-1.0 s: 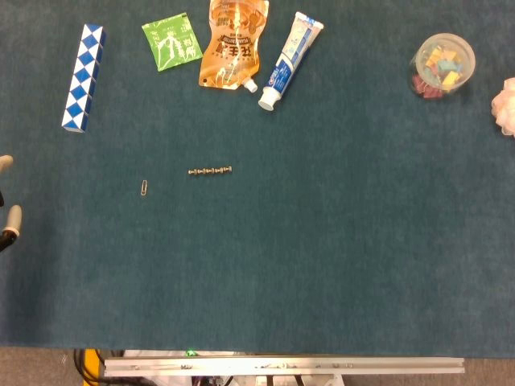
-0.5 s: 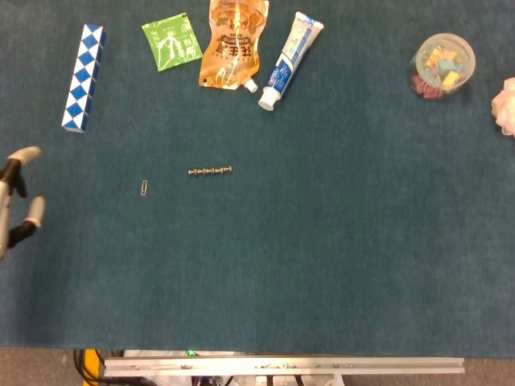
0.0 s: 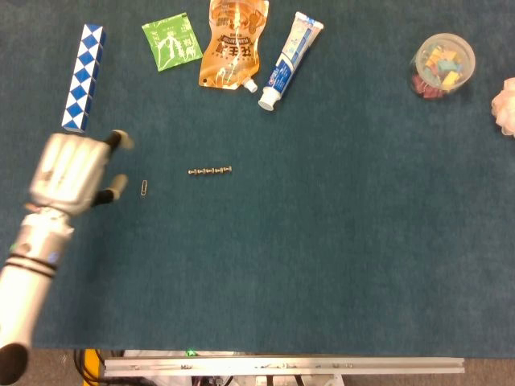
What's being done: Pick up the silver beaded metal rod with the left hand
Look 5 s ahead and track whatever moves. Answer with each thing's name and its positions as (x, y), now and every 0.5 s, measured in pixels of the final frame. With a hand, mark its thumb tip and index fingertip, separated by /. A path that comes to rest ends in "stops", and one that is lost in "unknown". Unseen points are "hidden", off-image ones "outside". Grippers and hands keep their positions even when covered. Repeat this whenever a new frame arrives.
left robot hand: (122, 177)/(130, 145) (176, 180)/(183, 152) (186, 186)/(188, 164) (192, 177)/(192, 156) (193, 166)/(193, 147) (197, 170)/(198, 153) (200, 166)/(200, 157) (200, 168)/(200, 160) stops

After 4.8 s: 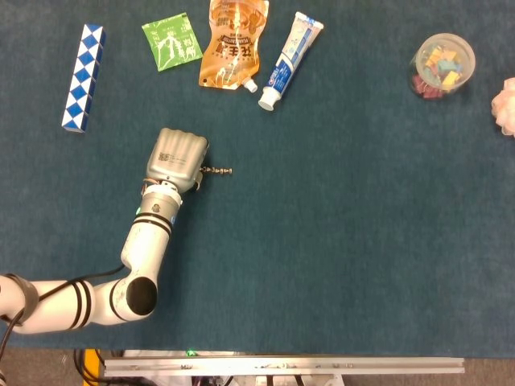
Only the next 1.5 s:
silver beaded metal rod: (211, 170) (209, 169) (176, 165) (149, 162)
left robot hand: (200, 172)/(199, 164) (199, 170)/(198, 162) (170, 167)/(169, 159) (146, 164)/(146, 157)

